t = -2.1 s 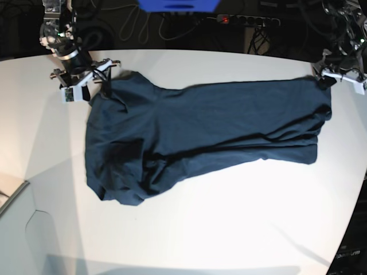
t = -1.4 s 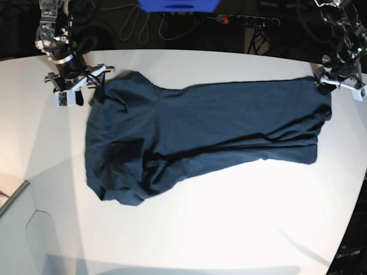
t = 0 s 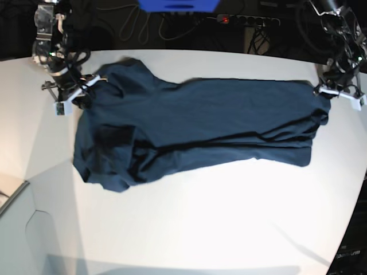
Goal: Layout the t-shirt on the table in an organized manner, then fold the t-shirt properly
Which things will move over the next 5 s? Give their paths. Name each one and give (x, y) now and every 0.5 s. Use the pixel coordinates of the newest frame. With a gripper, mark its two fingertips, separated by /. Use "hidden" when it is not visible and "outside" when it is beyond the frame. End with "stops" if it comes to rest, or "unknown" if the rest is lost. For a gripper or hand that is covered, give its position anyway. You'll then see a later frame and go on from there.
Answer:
dark blue t-shirt: (185, 124) (179, 124) (177, 141) (185, 193) (177, 246) (161, 246) (175, 201) (179, 166) stops
robot's left gripper: (328, 93)/(327, 94) (339, 108)/(339, 108) (340, 135)/(340, 135) (331, 235)/(331, 235) outside outside (339, 215)/(338, 216) (337, 139)/(337, 139) (336, 123)/(336, 124) (331, 122)/(331, 123) (330, 121)/(329, 121)
robot's right gripper: (89, 109)/(87, 109) (83, 108)/(81, 109) (72, 130)/(70, 130) (57, 222)/(55, 223) outside outside (48, 188)/(46, 188) (65, 129)/(63, 130) (70, 132)/(68, 132) (77, 141)/(63, 142) (94, 100)/(80, 100)

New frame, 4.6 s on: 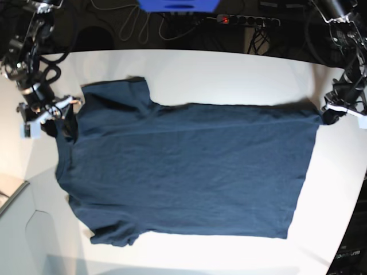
dark blue t-shirt: (179, 164) (179, 164) (179, 164) (179, 157) (180, 151) (180, 149) (180, 148) (180, 148) (180, 148) (179, 149) (179, 154)
robot's left gripper: (329, 121)/(329, 122) (330, 121)/(329, 121) (330, 121)/(329, 121) (332, 118)/(331, 118) (330, 108)/(329, 109) (326, 104)/(325, 104) (324, 99)/(323, 100) (324, 99)/(324, 99) (324, 100)/(324, 100) (325, 97)/(324, 97) (331, 121)/(331, 121)
robot's right gripper: (72, 136)/(57, 136) (96, 96)/(83, 95) (96, 89)/(95, 89) (94, 60)/(94, 60) (100, 42)/(100, 42) (102, 35)/(95, 37) (92, 59)/(76, 60) (92, 63)/(77, 63) (94, 60)/(88, 60) (83, 68)/(83, 68) (78, 108)/(77, 108)

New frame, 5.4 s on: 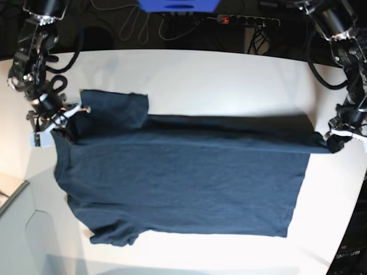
dark blue t-shirt: (178, 171) (178, 176) (178, 178) (178, 179) (178, 179) (178, 179) (178, 179) (178, 179) (177, 178) (179, 166) (181, 160)
robot's left gripper: (334, 149)/(333, 150) (331, 168)/(331, 169) (325, 167)/(325, 167) (324, 173)/(323, 174) (329, 170)/(318, 180) (320, 142)/(308, 154) (305, 149)/(299, 153) (302, 150)/(301, 150) (302, 147)/(301, 147) (314, 129)/(313, 130) (334, 157)/(333, 157)
robot's right gripper: (75, 139)/(74, 139) (75, 162)/(74, 162) (86, 172)/(85, 172) (90, 172)/(83, 171) (88, 174)/(74, 174) (88, 155)/(74, 156) (80, 147)/(66, 147) (68, 139)/(55, 138) (64, 136)/(56, 135) (59, 117)/(57, 116) (50, 144)/(48, 145)

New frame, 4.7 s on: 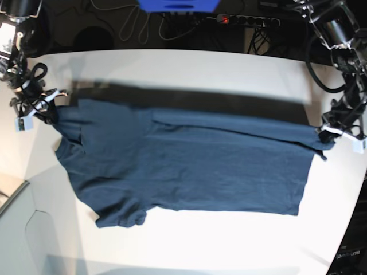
dark blue t-shirt: (181, 159) (181, 160) (181, 160) (182, 155) (186, 141) (190, 127) (191, 119) (191, 115) stops
robot's left gripper: (325, 138)/(324, 138) (334, 162)/(333, 163) (331, 148)/(331, 149) (331, 138)/(330, 138) (332, 125)/(331, 126) (338, 96)/(338, 96) (335, 89)/(334, 90) (334, 78)/(331, 80) (345, 89)/(335, 94) (355, 106)/(337, 116) (345, 140)/(330, 154)
robot's right gripper: (44, 124)/(42, 124) (46, 161)/(43, 161) (48, 144)/(46, 144) (50, 138)/(48, 138) (53, 123)/(51, 123) (60, 88)/(58, 88) (68, 65)/(66, 66) (68, 65)/(65, 66) (64, 74)/(53, 76) (57, 85)/(40, 87) (77, 149)/(61, 151)

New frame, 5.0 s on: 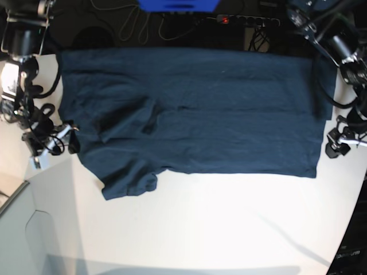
dark blue t-shirt: (191, 115) (191, 115) (191, 115) (191, 115) (191, 113) (189, 107) (188, 101) (187, 97) stops
robot's left gripper: (345, 140)/(330, 154) (329, 155)/(311, 166) (320, 157)/(302, 167) (325, 153)/(309, 162) (313, 157)/(312, 158) (318, 165)/(317, 166) (318, 135)/(317, 135) (321, 125)/(321, 126) (335, 129)/(323, 135) (327, 143)/(315, 149) (319, 142)/(316, 143)
robot's right gripper: (77, 149)/(61, 151) (90, 157)/(75, 160) (89, 158)/(84, 158) (88, 158)/(87, 158) (87, 158)/(86, 158) (78, 165)/(77, 165) (65, 136)/(64, 136) (68, 128)/(67, 128) (80, 126)/(68, 129) (79, 132)/(66, 135) (78, 139)/(65, 141)

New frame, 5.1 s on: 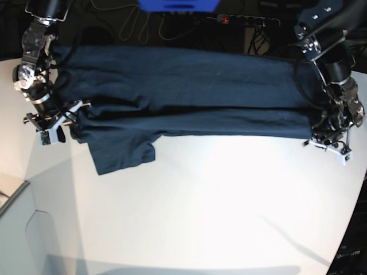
dark blue t-shirt: (188, 97) (188, 99) (188, 100) (189, 100) (191, 111) (193, 114) (195, 107) (198, 100) (194, 94) (193, 93) (194, 91)
robot's left gripper: (318, 143)/(317, 143) (321, 158)/(321, 158) (323, 157)/(322, 157) (323, 157)/(322, 157) (324, 163)/(323, 164) (325, 176)/(324, 177) (320, 181)/(319, 181) (332, 155)/(331, 155) (330, 130)/(329, 131) (329, 124)/(329, 125) (335, 123)/(335, 123)
robot's right gripper: (79, 138)/(66, 141) (88, 165)/(75, 167) (103, 151)/(88, 153) (110, 148)/(99, 152) (101, 180)/(100, 180) (91, 182)/(90, 182) (85, 166)/(84, 166) (91, 141)/(90, 141) (88, 121)/(87, 121) (92, 103)/(91, 103) (86, 102)/(85, 102)

